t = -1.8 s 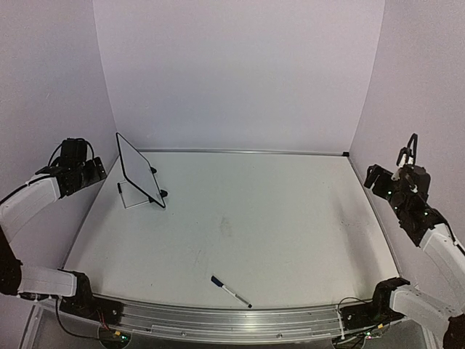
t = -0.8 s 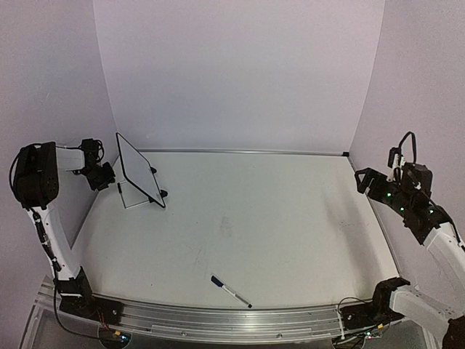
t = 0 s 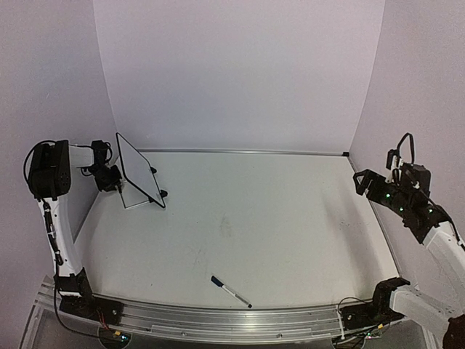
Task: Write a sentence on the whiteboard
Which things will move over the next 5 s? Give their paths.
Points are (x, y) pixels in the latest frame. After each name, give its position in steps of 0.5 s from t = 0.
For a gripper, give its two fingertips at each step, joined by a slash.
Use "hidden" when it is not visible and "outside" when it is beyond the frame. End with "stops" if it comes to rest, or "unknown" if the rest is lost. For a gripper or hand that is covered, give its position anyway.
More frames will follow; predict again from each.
black-framed whiteboard on stand: (141, 172) (141, 172) (150, 175) (171, 186) (184, 195) (186, 197) (188, 197) (188, 196) (204, 192) (236, 189) (253, 188)
left gripper: (120, 186)/(121, 180) (121, 185)/(121, 181) (131, 185)/(132, 181) (153, 185)/(154, 182) (165, 184)/(166, 181) (162, 183)/(163, 180) (141, 156)/(141, 154) (129, 143)/(128, 141) (123, 144)/(122, 141) (121, 145)/(120, 142) (121, 150)/(120, 148)
right gripper: (353, 177)/(355, 174) (353, 178)/(354, 175) (339, 186)/(341, 183) (302, 201)/(302, 198) (249, 218)/(250, 215) (209, 233)/(210, 230) (198, 237)/(200, 233) (196, 238)/(198, 233) (202, 235)/(205, 232) (218, 232)/(221, 229) (229, 230)/(235, 229)

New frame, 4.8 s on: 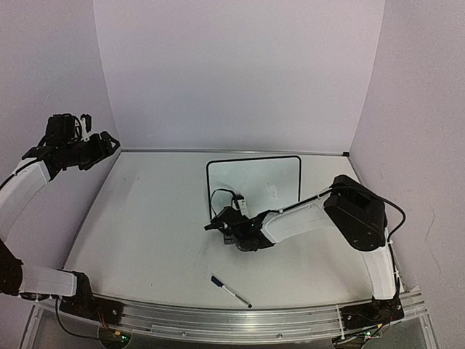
white marker pen: (232, 292) (232, 292) (232, 292) (232, 292) (232, 292) (232, 291) (235, 262) (230, 252) (228, 252) (228, 250) (227, 222)
dark blue marker cap: (217, 281) (217, 281) (217, 281) (217, 281) (217, 281) (216, 280) (222, 248) (216, 238) (213, 238) (214, 235) (210, 211)
left gripper: (120, 145)/(119, 142) (123, 157)/(122, 155) (155, 188)/(154, 185) (168, 199)/(168, 196) (173, 205)/(173, 202) (176, 210)/(176, 208) (188, 222)/(188, 219) (210, 229)/(210, 225) (212, 236)/(213, 232) (216, 237)/(217, 233) (212, 213)/(213, 209)
right gripper: (228, 230)/(232, 228) (230, 232)/(237, 231) (235, 268)/(237, 264) (229, 285)/(234, 280) (228, 294)/(235, 290) (230, 294)/(234, 292) (234, 266)/(238, 263) (231, 257)/(234, 254) (228, 256)/(231, 252) (227, 254)/(231, 250) (227, 231)/(229, 227)

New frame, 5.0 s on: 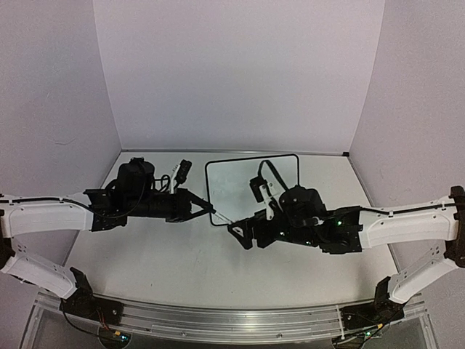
white marker pen: (227, 220) (231, 194) (231, 192) (230, 193) (230, 192) (230, 193) (235, 200) (258, 202) (263, 202) (260, 208) (260, 209)
dark blue marker cap: (209, 209) (207, 185) (207, 183) (207, 184) (207, 183) (206, 182) (197, 183) (180, 180) (191, 228) (196, 248) (190, 252)
left gripper: (211, 211)/(212, 207) (207, 185)/(207, 181) (208, 184)/(208, 180) (208, 185)/(208, 181) (208, 184)/(208, 180) (206, 184)/(206, 179) (197, 184)/(197, 180) (181, 181)/(182, 177) (193, 228)/(194, 225) (198, 250)/(200, 246) (194, 252)/(199, 247)
right gripper: (227, 229)/(229, 225) (229, 196)/(229, 192) (224, 193)/(225, 189) (219, 194)/(220, 190) (220, 193)/(221, 189) (221, 195)/(223, 191) (231, 203)/(232, 198) (254, 206)/(256, 201) (258, 205)/(259, 201) (255, 211)/(257, 208) (255, 212)/(256, 208)

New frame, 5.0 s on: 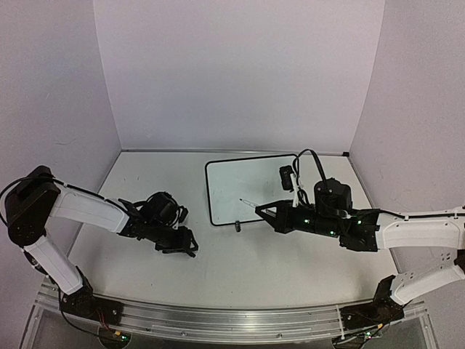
white marker pen: (260, 209) (262, 209) (270, 203) (269, 201) (261, 200) (259, 199) (258, 199) (257, 200) (253, 198) (240, 188) (234, 183)
left gripper: (193, 252)/(198, 247) (187, 234)/(189, 231) (201, 198)/(201, 195) (215, 193)/(215, 190) (214, 193)/(214, 189) (217, 195)/(217, 191) stops
right gripper: (255, 212)/(256, 208) (256, 213)/(258, 209) (264, 205)/(265, 202) (264, 203)/(265, 199) (256, 204)/(257, 199) (254, 203)/(255, 198) (253, 203)/(254, 199) (252, 203)/(253, 199) (249, 202)/(250, 197) (237, 191)/(237, 187) (231, 186)/(231, 182)

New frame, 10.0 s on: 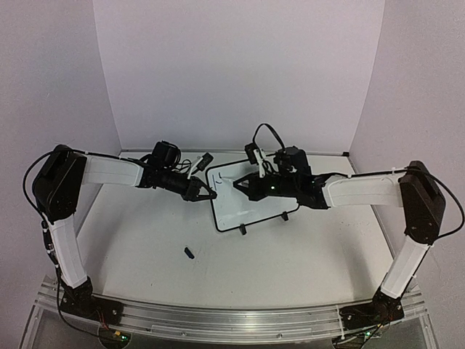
white marker pen: (238, 182) (240, 192) (247, 181) (248, 181) (246, 184) (245, 190) (247, 187) (246, 184) stops
right gripper: (233, 185)/(234, 182) (235, 196)/(236, 192) (242, 184)/(242, 179) (243, 184)/(244, 180) (241, 186)/(242, 182) (240, 193)/(241, 189) (242, 190)/(242, 187) (241, 187)/(242, 183) stops

